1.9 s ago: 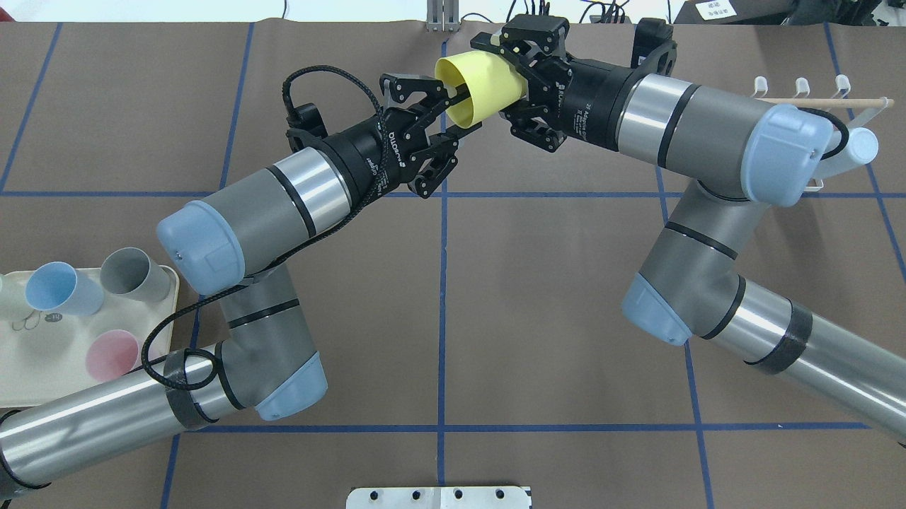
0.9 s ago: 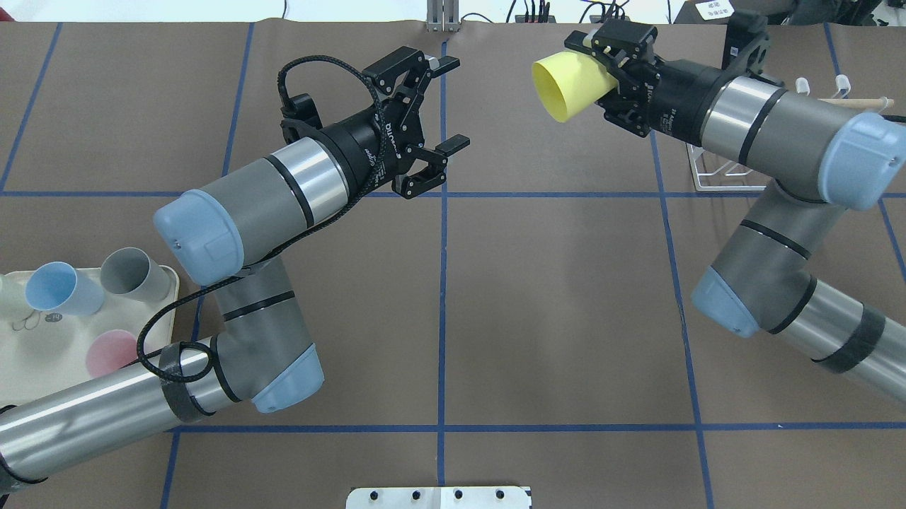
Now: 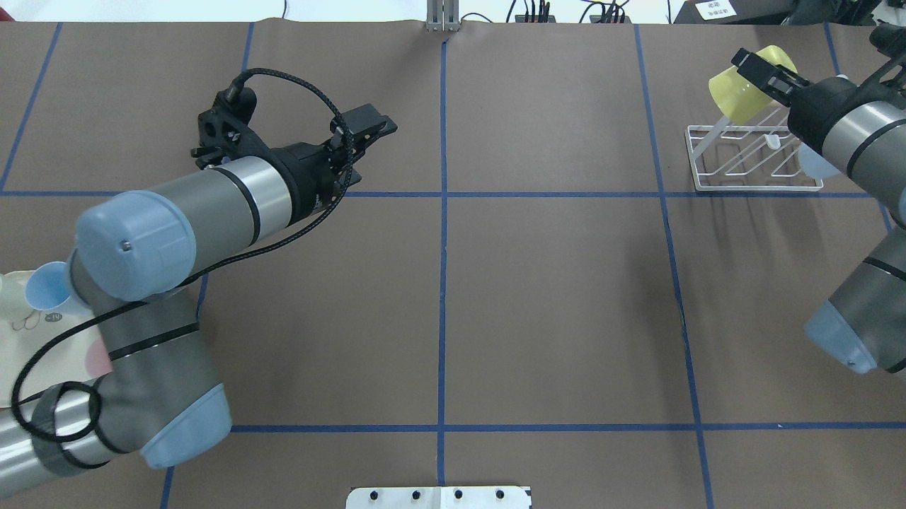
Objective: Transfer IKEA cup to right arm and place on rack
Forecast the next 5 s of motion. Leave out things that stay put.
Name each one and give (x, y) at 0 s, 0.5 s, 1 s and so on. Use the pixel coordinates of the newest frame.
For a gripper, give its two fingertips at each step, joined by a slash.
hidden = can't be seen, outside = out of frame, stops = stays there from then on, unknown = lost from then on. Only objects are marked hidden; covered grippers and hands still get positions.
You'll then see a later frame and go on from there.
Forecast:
yellow cup: (752, 83) (805, 83) (829, 92) (828, 105) (827, 112) (832, 119) (828, 125) (823, 131) (807, 143) (797, 148) (797, 148)
robot's left gripper: (356, 171)/(388, 125) (270, 192)/(325, 160) (223, 196)/(286, 170) (223, 197)/(286, 171) (225, 197)/(288, 171) (227, 197)/(290, 171) (227, 197)/(290, 171) (227, 197)/(290, 171) (227, 197)/(290, 171) (221, 199)/(285, 173) (145, 208)/(215, 192)
robot's right gripper: (737, 57)/(767, 73) (786, 59)/(832, 62) (811, 69)/(860, 70) (804, 85)/(851, 86) (804, 91)/(852, 92) (808, 97)/(856, 98) (805, 104)/(852, 104) (802, 110)/(848, 110) (796, 112)/(853, 112) (791, 106)/(854, 107) (758, 100)/(813, 110)

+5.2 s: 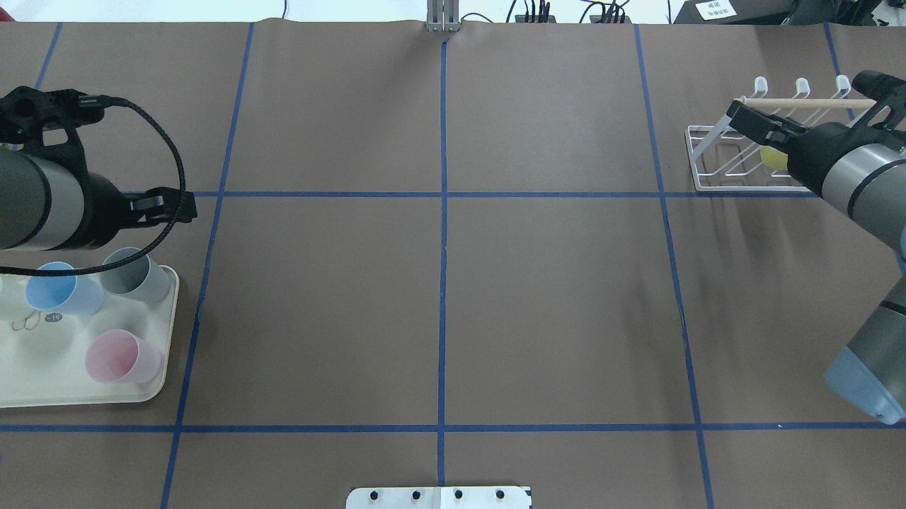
robot's left gripper: (110, 228)/(184, 217) (70, 302)/(145, 294) (63, 334)/(127, 328) (31, 359)/(90, 353) (38, 356)/(97, 350) (57, 347)/(113, 341) (69, 345)/(115, 340) (81, 346)/(111, 343) (86, 348)/(111, 345) (92, 348)/(109, 346) (90, 348)/(91, 348)
robot's right gripper: (729, 108)/(777, 123) (615, 138)/(650, 163) (562, 148)/(593, 180) (542, 146)/(569, 183) (539, 149)/(566, 186) stops

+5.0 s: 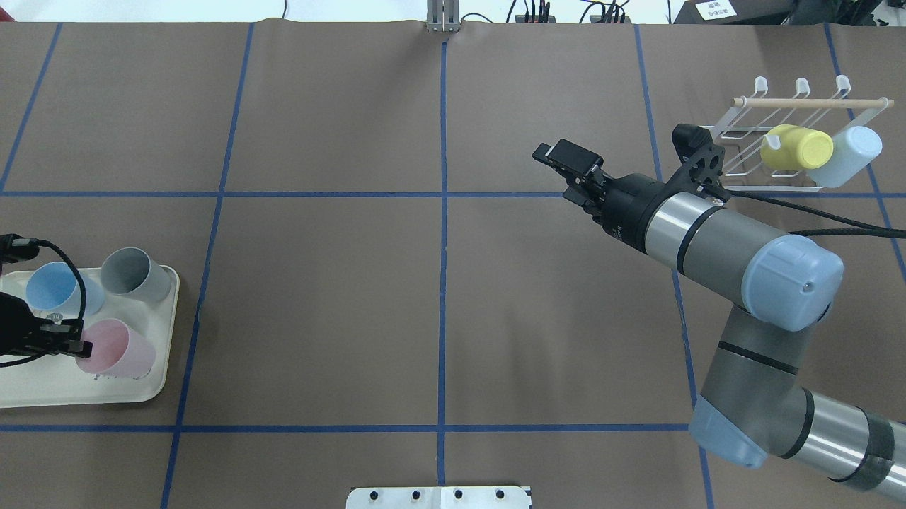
pink cup: (116, 349) (83, 295) (150, 201) (238, 124) (266, 86) (291, 78) (308, 86) (328, 100) (341, 109) (351, 116) (362, 124)
robot's left gripper: (85, 348)/(87, 347) (42, 307)/(43, 307) (120, 210)/(121, 209) (219, 148)/(220, 147) (245, 112)/(245, 111) (277, 109)/(277, 107) (296, 118)/(296, 117) (317, 133)/(316, 132) (332, 144)/(332, 142) (346, 153)/(346, 151) (355, 156)/(355, 155)
robot's right gripper: (538, 152)/(565, 189) (537, 153)/(564, 189) (522, 149)/(550, 187) (479, 124)/(503, 171) (419, 101)/(444, 155) (365, 77)/(391, 138) stops

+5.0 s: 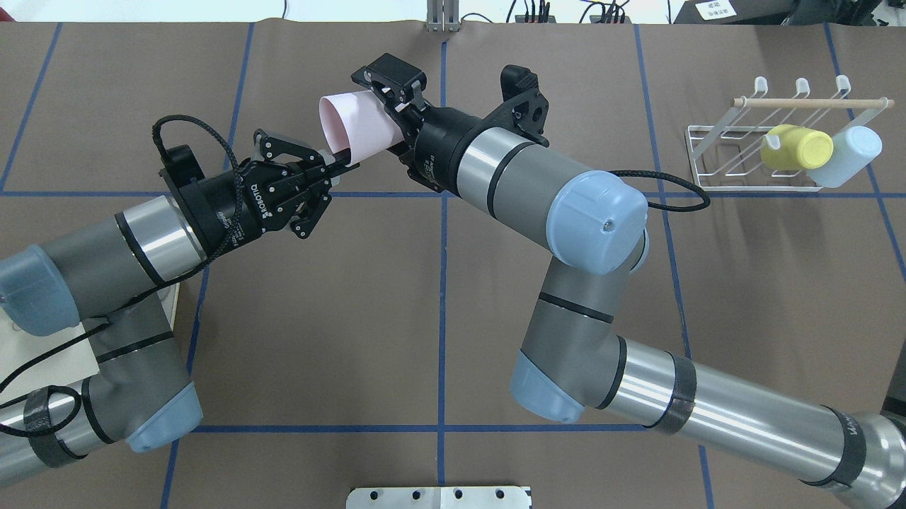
pink cup: (362, 124) (364, 125) (378, 116) (455, 105) (547, 100) (620, 85) (678, 87) (710, 84) (738, 90) (763, 105) (789, 120)
robot's left gripper: (356, 157)/(355, 155) (362, 167)/(357, 147) (336, 195)/(320, 132) (276, 179)/(262, 113) (135, 116)/(131, 43) (34, 100)/(38, 34) outside/(9, 48) outside outside outside outside
robot's right gripper: (359, 76)/(385, 137) (360, 82)/(379, 130) (375, 71)/(396, 117) (450, 64)/(472, 100) (534, 73)/(565, 95) (603, 60)/(646, 73) (662, 66)/(711, 72) (693, 61)/(744, 66) (733, 63)/(787, 65) (779, 91)/(833, 93) (782, 107)/(834, 108)

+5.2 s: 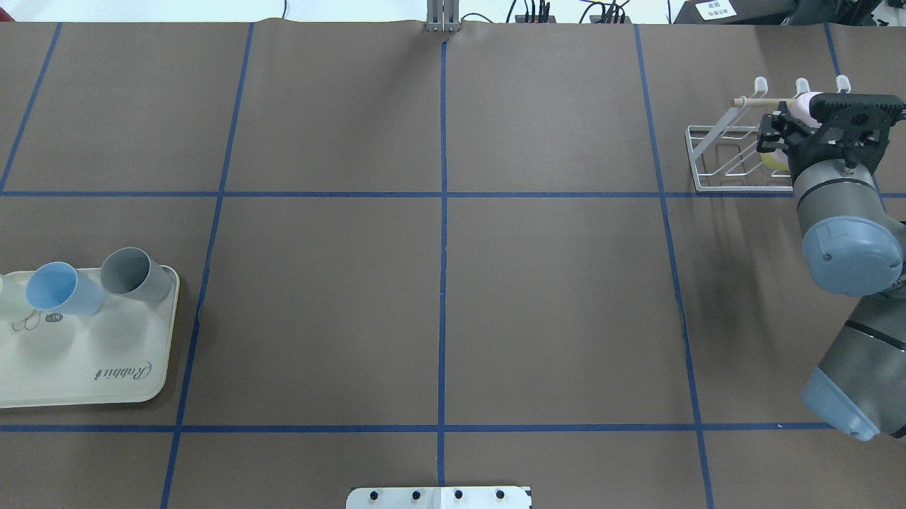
pink cup: (798, 126) (793, 117) (780, 117) (777, 121) (774, 124) (766, 138) (755, 161) stops
robot's left gripper: outside outside outside outside outside outside outside outside outside/(41, 149) outside/(28, 200) outside
robot's right gripper: (782, 107)/(834, 109) (778, 97)/(829, 100) (763, 96)/(813, 98) (761, 97)/(810, 99) (760, 101)/(808, 103) (756, 105)/(805, 107) (744, 107)/(806, 110) (731, 88)/(794, 94) (691, 85)/(744, 103) (568, 99)/(605, 138) (492, 125)/(527, 166)

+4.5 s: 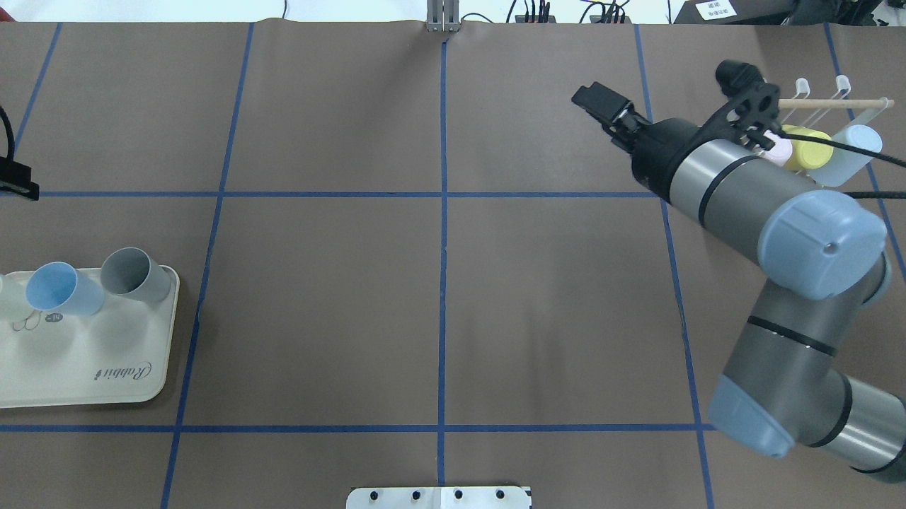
pale greenish-white cup: (3, 297) (3, 297) (3, 297) (3, 297) (3, 297) (3, 297) (3, 297) (2, 294) (0, 287) hidden (51, 113)
robot's left gripper: outside/(32, 195) outside outside outside outside outside outside outside outside outside (3, 125)/(4, 124)
robot's right gripper: (579, 96)/(616, 134) (494, 124)/(529, 165) (485, 128)/(517, 168) (483, 129)/(515, 169) (483, 128)/(515, 168) (484, 129)/(516, 169) (484, 129)/(517, 168) (484, 129)/(516, 168) (482, 134)/(515, 172) (480, 140)/(513, 178) (473, 136)/(505, 176)

